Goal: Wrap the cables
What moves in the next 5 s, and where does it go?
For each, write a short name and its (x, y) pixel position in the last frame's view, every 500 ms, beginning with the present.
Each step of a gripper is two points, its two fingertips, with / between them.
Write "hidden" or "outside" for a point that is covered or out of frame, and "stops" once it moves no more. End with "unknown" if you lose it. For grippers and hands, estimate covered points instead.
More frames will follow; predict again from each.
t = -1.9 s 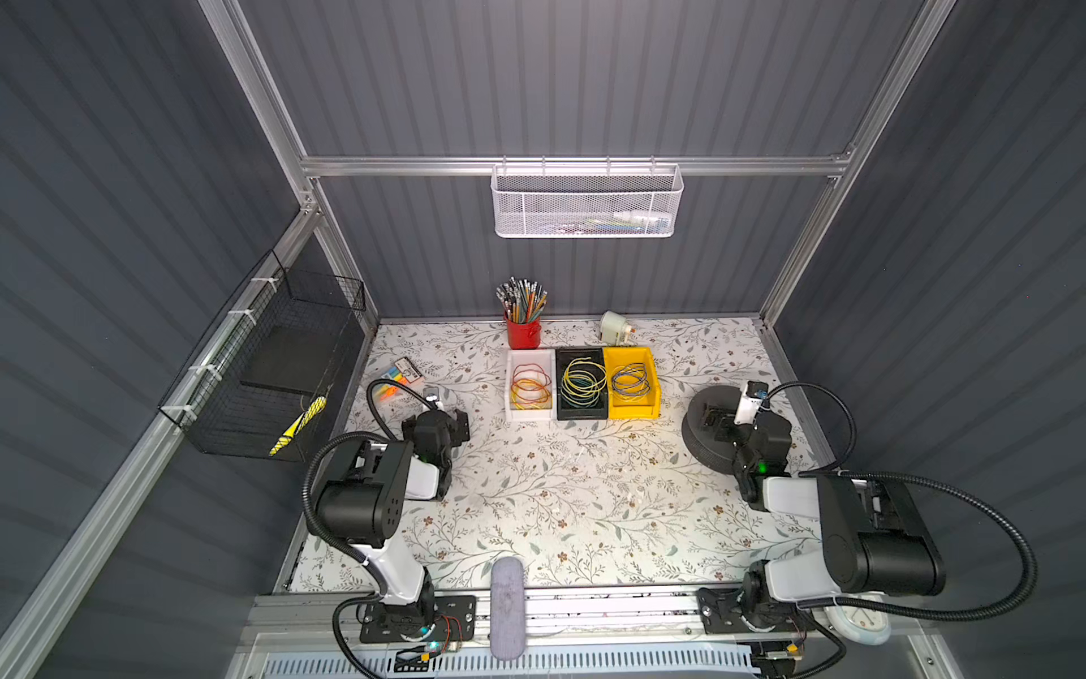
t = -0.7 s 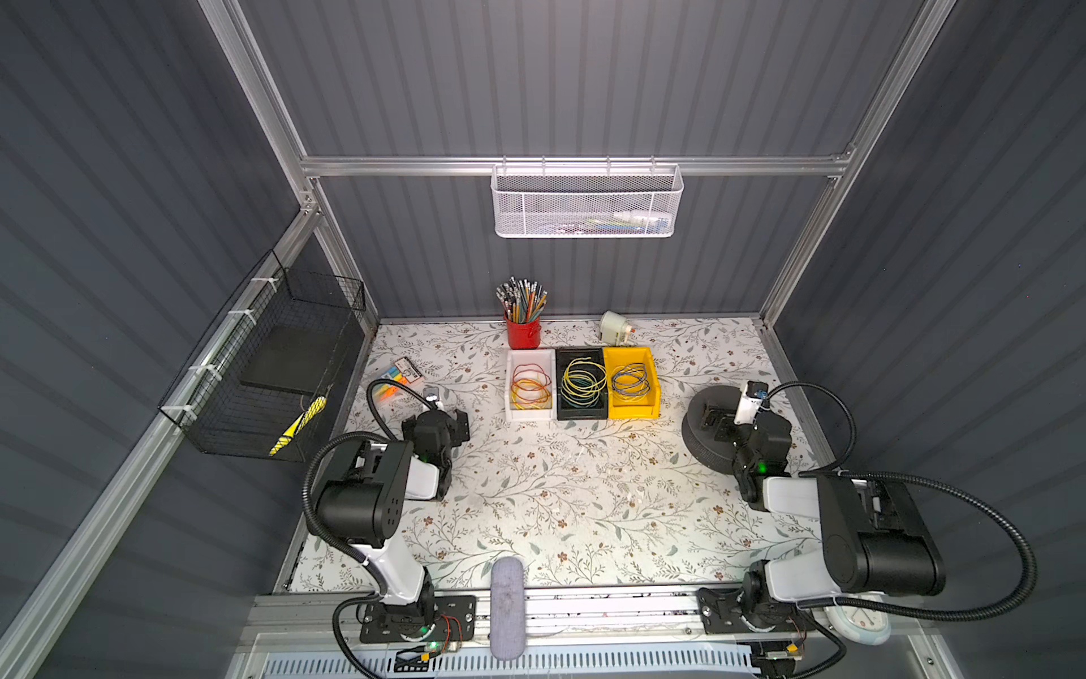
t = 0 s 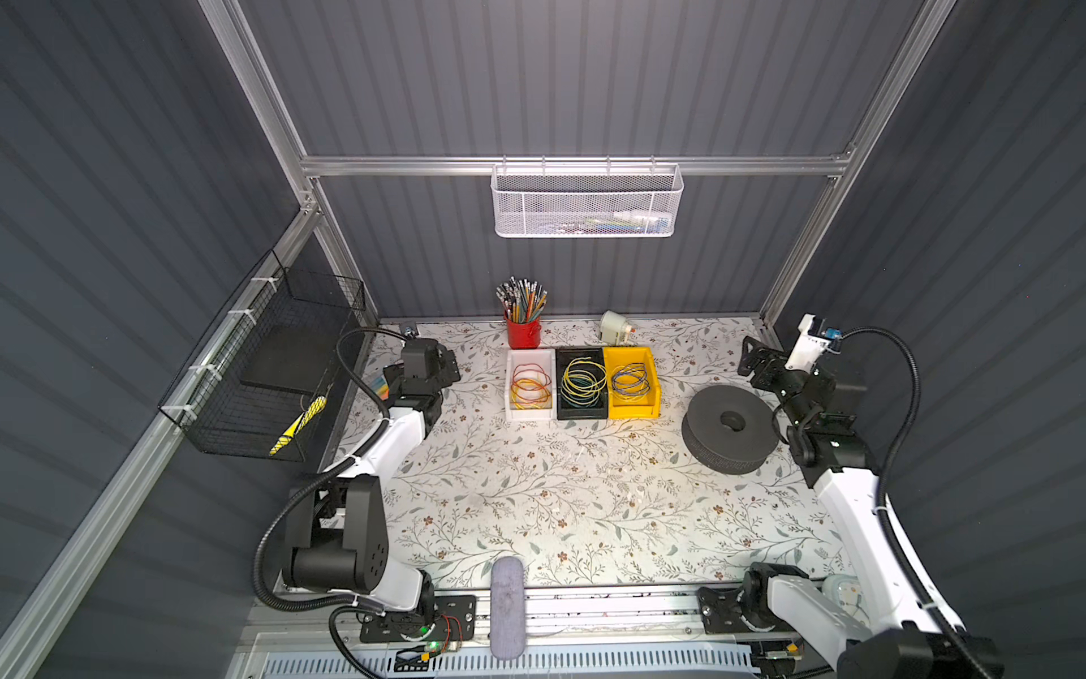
dark grey spool: (730, 428) (730, 428) (730, 428) (730, 428) (727, 420) (737, 402) (674, 414) (606, 448) (583, 462) stops
robot's left gripper: (404, 368)/(445, 357) (437, 387)/(475, 374) (446, 385)/(482, 371) (452, 386)/(487, 371) (451, 383)/(487, 369) (452, 380)/(488, 364) (448, 371)/(484, 353) (442, 378)/(480, 360) (439, 383)/(478, 366) stops
robot's right gripper: (747, 339)/(787, 349) (795, 411)/(810, 439) (769, 427)/(776, 452) (751, 423)/(757, 442) (750, 415)/(751, 418) (760, 404)/(760, 405) (707, 390)/(707, 390) (614, 430)/(614, 430) (600, 437)/(600, 438) (602, 449)/(606, 453) (628, 430)/(646, 435)

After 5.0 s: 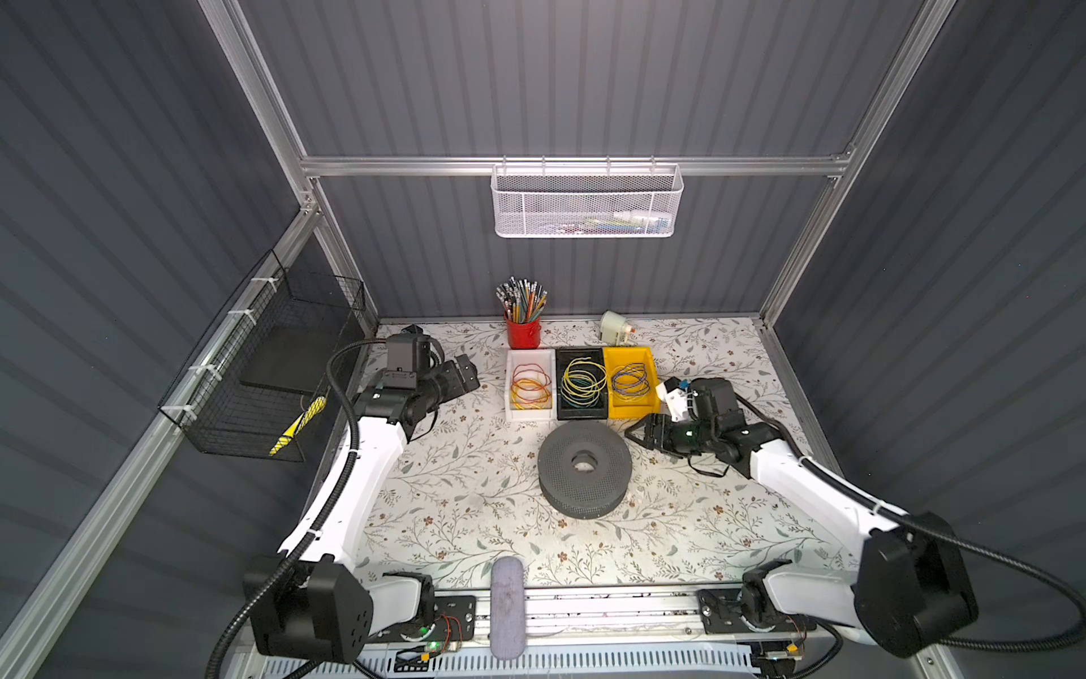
robot's left gripper: (437, 386)/(477, 369) (435, 404)/(475, 389) (433, 416)/(474, 400) (433, 418)/(474, 402) (433, 417)/(473, 402) (430, 416)/(471, 400) (429, 414)/(470, 399) (428, 413)/(469, 398) (428, 413)/(469, 397) (426, 408)/(468, 392) (425, 402)/(468, 386)
robot's right gripper: (625, 434)/(642, 439) (641, 369)/(659, 369) (634, 371)/(648, 371) (625, 389)/(643, 390) (620, 385)/(638, 388) (622, 376)/(638, 381) (624, 377)/(639, 382) (627, 370)/(641, 374) (633, 377)/(649, 383) (626, 381)/(640, 386) (629, 378)/(630, 378)

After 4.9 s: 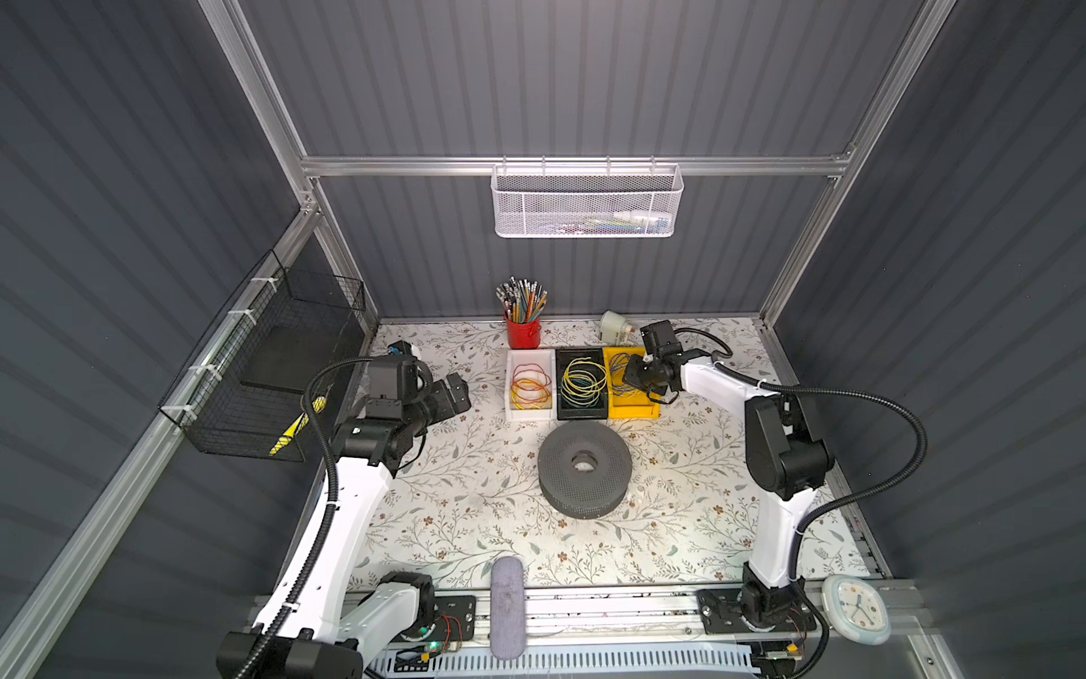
blue cable: (628, 370) (631, 348) (627, 377) (622, 407) (617, 427) (611, 432) (606, 432) stops
robot's left gripper: (425, 402)/(468, 386) (431, 396)/(473, 382) (499, 397)/(528, 397) (567, 401)/(591, 416) (584, 386)/(605, 402) (582, 391)/(602, 408) (582, 394)/(601, 412) (572, 398)/(590, 413) (565, 394)/(582, 408) (562, 393)/(581, 407) (559, 392)/(575, 402)
robot's right gripper: (629, 378)/(629, 378) (637, 354)/(637, 354) (646, 361)/(646, 361) (645, 416)/(645, 416) (638, 433)/(638, 433) (631, 436)/(631, 436) stops

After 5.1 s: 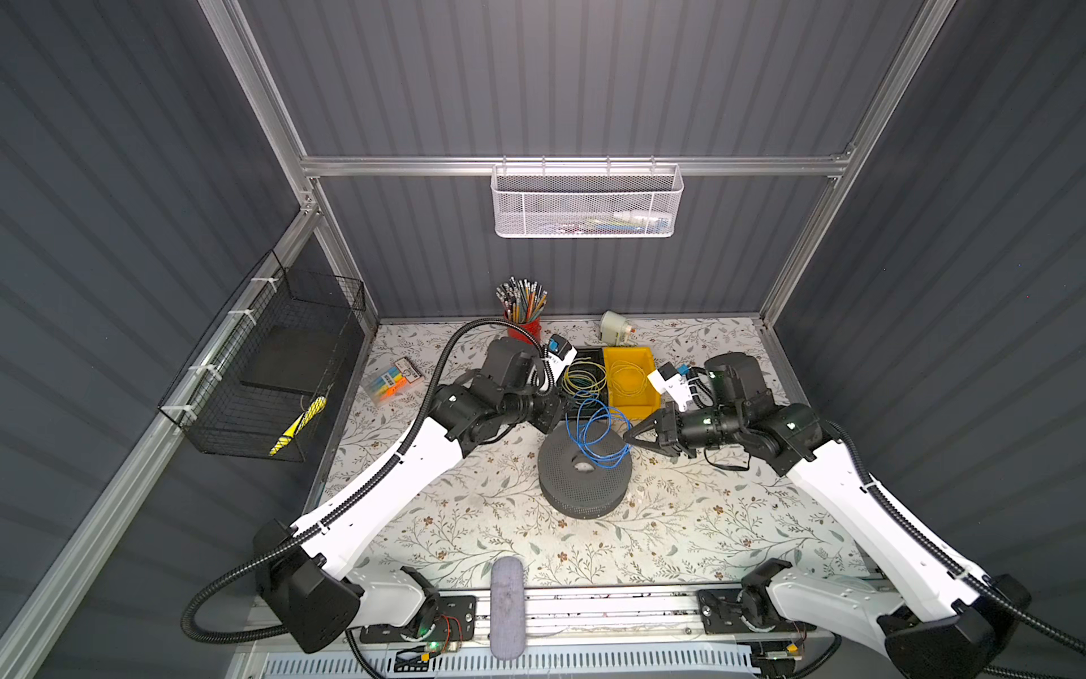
blue cable: (599, 431) (594, 431) (590, 428) (591, 410) (593, 412) (594, 412) (593, 412) (592, 414) (604, 410) (598, 392) (586, 380)
robot's left gripper: (561, 392)/(575, 401) (579, 400)/(579, 400) (570, 394)/(570, 394) (574, 379)/(574, 379) (574, 380)/(575, 380) (574, 386)/(575, 386) (572, 386)/(573, 386) (573, 388)/(574, 388) (554, 382)/(555, 382) (432, 357)/(433, 356) (358, 296)/(359, 296)
robot's right gripper: (625, 438)/(625, 438) (613, 437)/(613, 437) (613, 436)/(615, 437) (628, 420)/(638, 422) (641, 414)/(646, 417) (627, 411)/(630, 414) (621, 411)/(623, 413) (604, 414)/(606, 415) (639, 405)/(639, 405) (730, 406)/(730, 406) (770, 437)/(770, 437)

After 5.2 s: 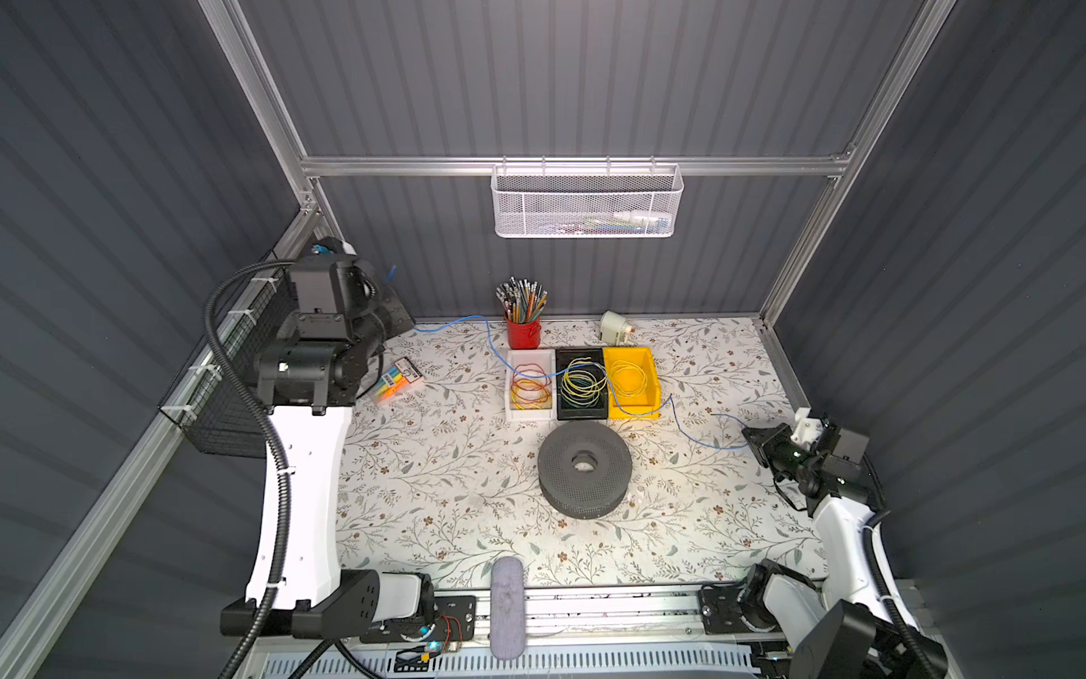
blue cable: (580, 377) (582, 387) (571, 370) (559, 365) (553, 364) (547, 363) (545, 365) stops
robot's left gripper: (392, 303)/(393, 303) (401, 323)/(402, 323) (349, 281)/(349, 280) (344, 256)/(344, 255) (387, 290)/(388, 289) (407, 310)/(407, 310) (413, 317)/(413, 317) (415, 319)/(416, 318) (404, 305)/(404, 304) (388, 298)/(389, 297) (407, 305)/(407, 304)
robot's right gripper: (745, 431)/(745, 431) (739, 448)/(739, 448) (778, 458)/(778, 458) (775, 457)/(775, 457) (732, 403)/(741, 421) (676, 379)/(687, 391) (593, 395)/(606, 410) (578, 370)/(586, 383) (595, 390)/(595, 390) (621, 405)/(621, 405) (621, 407)/(621, 407)

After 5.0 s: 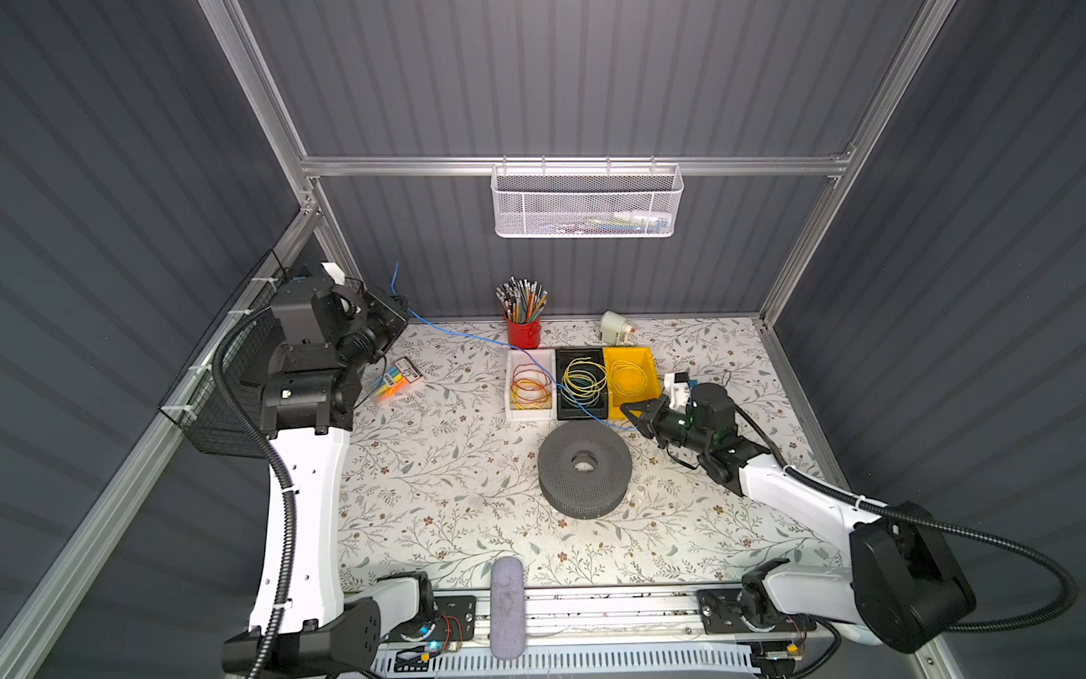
blue cable: (550, 372) (557, 377) (560, 366) (554, 350) (556, 328) (563, 331) (557, 336) (533, 339) (530, 333) (544, 333) (526, 351)
robot's left gripper: (405, 300)/(405, 300) (417, 339)/(437, 320) (445, 372)/(464, 356) (446, 374)/(470, 355) (452, 401)/(476, 384) (440, 359)/(465, 346) (452, 368)/(469, 354) (474, 408)/(488, 395) (544, 419)/(571, 418) (606, 390)/(627, 390) (608, 368)/(627, 367)
robot's right gripper: (622, 407)/(622, 407) (617, 393)/(617, 393) (624, 379)/(624, 379) (631, 367)/(631, 367) (639, 355)/(639, 355) (650, 356)/(650, 356) (647, 362)/(647, 362) (613, 347)/(613, 347) (615, 346)/(615, 346) (624, 341)/(624, 341) (617, 352)/(617, 352)

